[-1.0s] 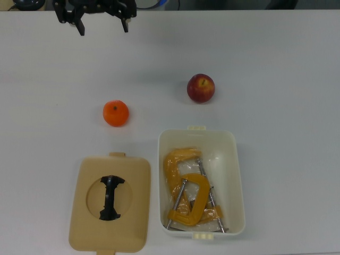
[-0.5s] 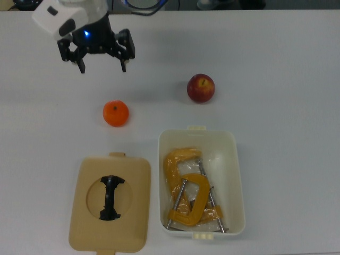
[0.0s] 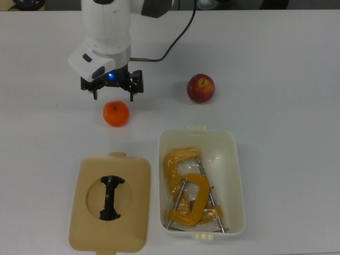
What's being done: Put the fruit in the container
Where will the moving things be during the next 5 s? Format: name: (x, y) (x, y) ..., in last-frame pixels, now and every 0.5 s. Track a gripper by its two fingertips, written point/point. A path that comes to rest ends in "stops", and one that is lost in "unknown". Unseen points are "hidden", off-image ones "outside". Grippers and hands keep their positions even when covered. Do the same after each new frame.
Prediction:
orange: (116, 113) (116, 113) (114, 114) (117, 115) (141, 120) (182, 139) (189, 163) stops
gripper: (97, 97)/(130, 99) (99, 105)/(130, 108) (102, 111)/(127, 116) (105, 113)/(132, 119) (124, 112)/(152, 121) (173, 133)/(200, 146) (184, 133)/(217, 148) (187, 84)/(220, 91) (189, 86)/(218, 90) (186, 91)/(211, 94) (189, 94)/(218, 100)

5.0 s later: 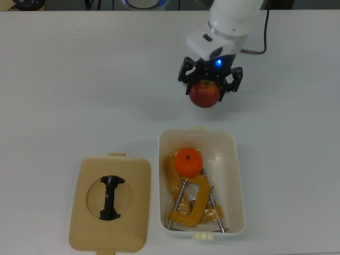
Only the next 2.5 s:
red apple: (205, 92) (192, 122) (181, 155) (189, 201) (204, 212) (212, 215)
gripper: (189, 94)/(218, 100) (175, 110)/(210, 120) (171, 142)/(206, 157) (159, 122)/(194, 136) (83, 58)/(122, 61) (46, 24)/(87, 27)

